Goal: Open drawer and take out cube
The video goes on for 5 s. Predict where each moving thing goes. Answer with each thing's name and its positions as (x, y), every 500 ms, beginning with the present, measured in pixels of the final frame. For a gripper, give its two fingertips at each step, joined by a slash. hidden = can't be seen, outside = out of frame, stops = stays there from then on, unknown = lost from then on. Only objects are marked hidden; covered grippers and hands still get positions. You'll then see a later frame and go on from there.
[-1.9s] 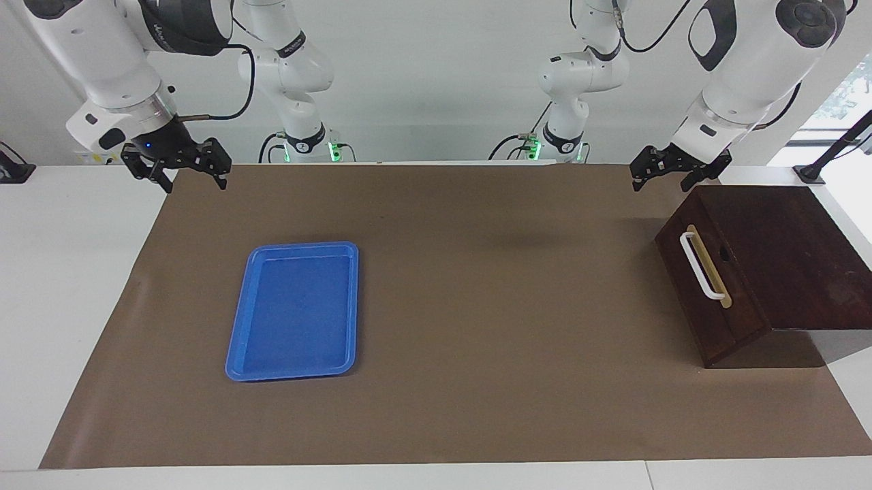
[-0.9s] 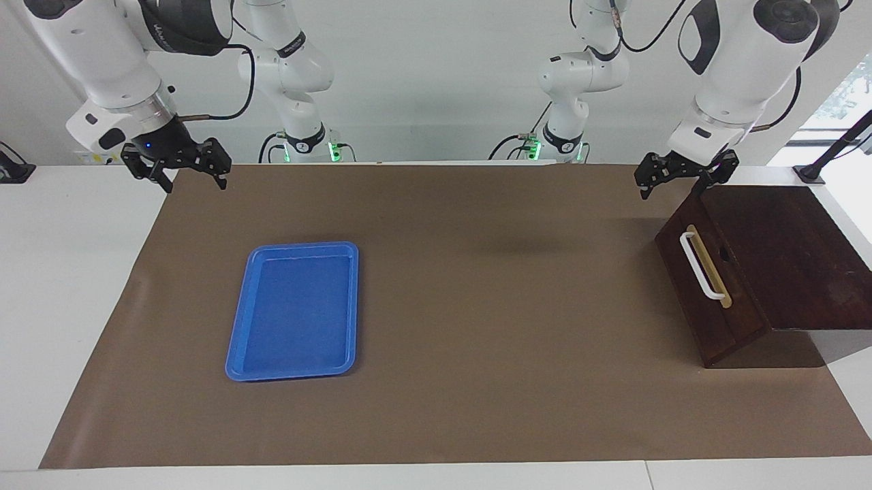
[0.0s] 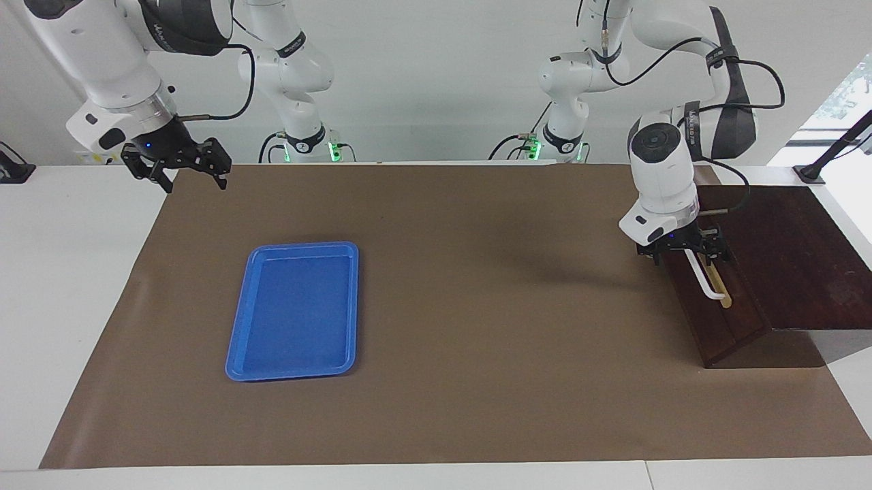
wooden drawer with white handle: (768, 275) (768, 275) (741, 275) (721, 275) (708, 275) stops
yellow cube: hidden hidden (717, 253) (708, 253) (697, 253) stops
robot's left gripper: (661, 262)/(708, 261) (666, 270)/(712, 271) (639, 278)/(684, 276) (595, 282)/(638, 281) (591, 283)/(634, 281) (596, 281)/(640, 276) (642, 264)/(682, 245) (715, 255)/(717, 219) (717, 252)/(702, 218) (723, 264)/(701, 233) (710, 270)/(689, 240)
robot's right gripper: (171, 189)/(221, 186) (172, 188)/(223, 184) (173, 187)/(223, 184) (173, 187)/(223, 184) (173, 187)/(223, 184) (173, 187)/(223, 184) (173, 186)/(223, 183) (170, 186)/(220, 183) (167, 184)/(215, 185) (197, 183)/(239, 190) (199, 182)/(239, 190)

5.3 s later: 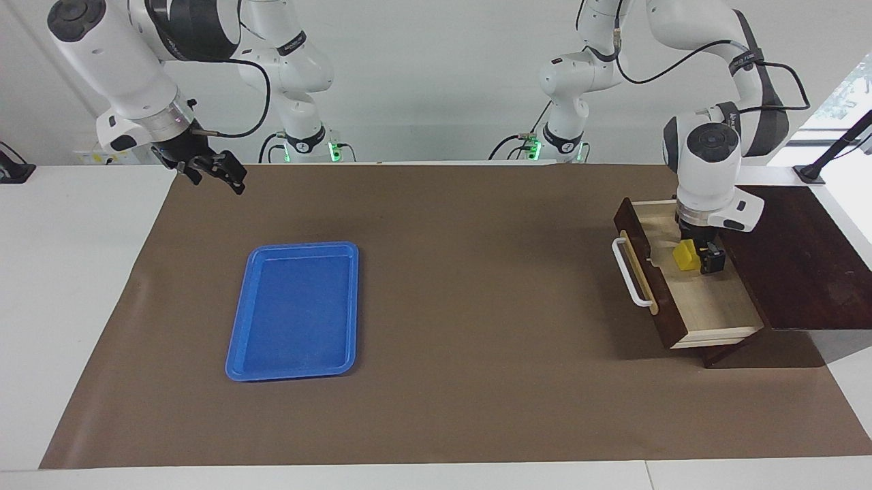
yellow cube: (689, 255) (694, 248) (649, 224) (558, 211) (490, 210) (465, 218) (456, 224) stops
robot's left gripper: (708, 270)/(689, 242) (711, 264)/(698, 246) (678, 240)/(667, 218) (564, 222)/(556, 202) (500, 226)/(493, 207) (475, 235)/(468, 217) (471, 240)/(465, 222) stops
robot's right gripper: (199, 182)/(239, 191) (200, 181)/(240, 191) (220, 180)/(254, 193) (299, 202)/(318, 227) (362, 214)/(376, 244) (401, 205)/(412, 237) (422, 201)/(435, 232) (434, 203)/(445, 235) (442, 210)/(452, 242) (446, 213)/(455, 245) (453, 216)/(463, 247)

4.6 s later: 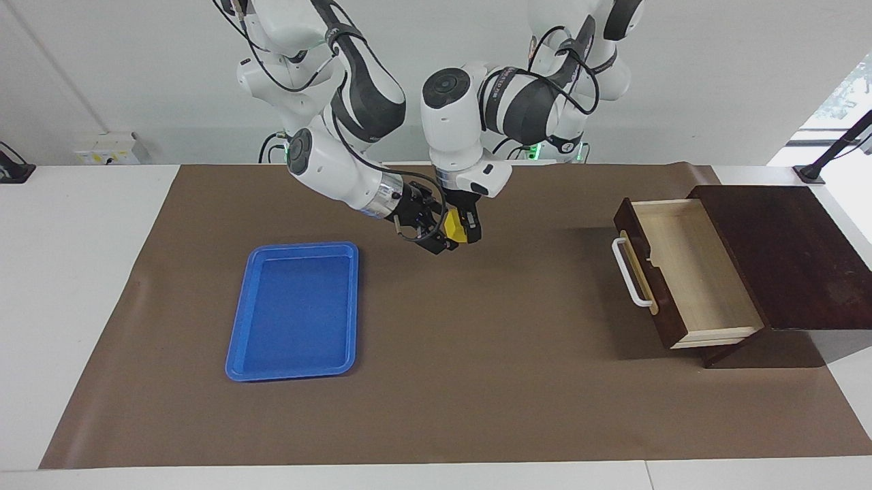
wooden drawer with white handle: (703, 275) (703, 275) (703, 275) (703, 275) (703, 275) (703, 275) (703, 275) (705, 275) (733, 275) (764, 275) (768, 275)
yellow cube: (456, 226) (456, 226) (458, 227) (459, 227) (460, 227) (462, 227) (451, 231) (400, 247) (335, 268) (299, 283) (297, 287)
robot's left gripper: (473, 242)/(466, 224) (473, 242)/(466, 224) (475, 243)/(468, 225) (476, 243)/(469, 225) (475, 243)/(468, 225) (485, 248)/(472, 218) (566, 275)/(547, 241) (656, 298)/(639, 263) (686, 295)/(665, 260) (730, 290)/(703, 257) (727, 283)/(708, 247)
robot's right gripper: (445, 214)/(454, 246) (454, 215)/(465, 247) (453, 217)/(463, 249) (455, 219)/(464, 247) (457, 226)/(463, 244) (456, 226)/(462, 245) (454, 229)/(459, 248) (391, 245)/(393, 267) (333, 268)/(334, 289) (299, 280)/(297, 301) (299, 285)/(298, 304)

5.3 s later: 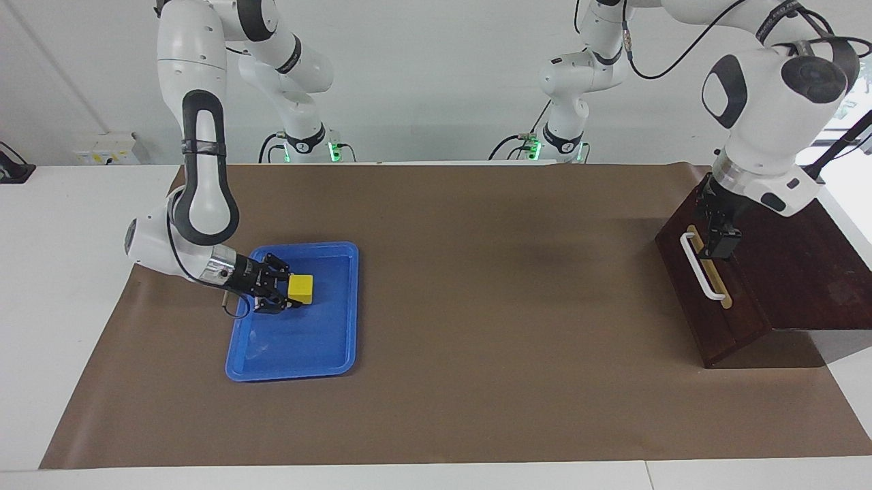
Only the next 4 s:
robot's left gripper: (706, 255)/(698, 218) (671, 210)/(702, 188) (652, 200)/(694, 193) (649, 179)/(694, 179) (642, 176)/(688, 179) (636, 179)/(682, 179) stops
robot's right gripper: (302, 286)/(300, 305) (302, 287)/(301, 306) (302, 279)/(302, 310) (304, 278)/(304, 308) (292, 272)/(294, 303) (252, 237)/(272, 258) (201, 217)/(249, 216) (201, 178)/(250, 176) (199, 181)/(249, 179)

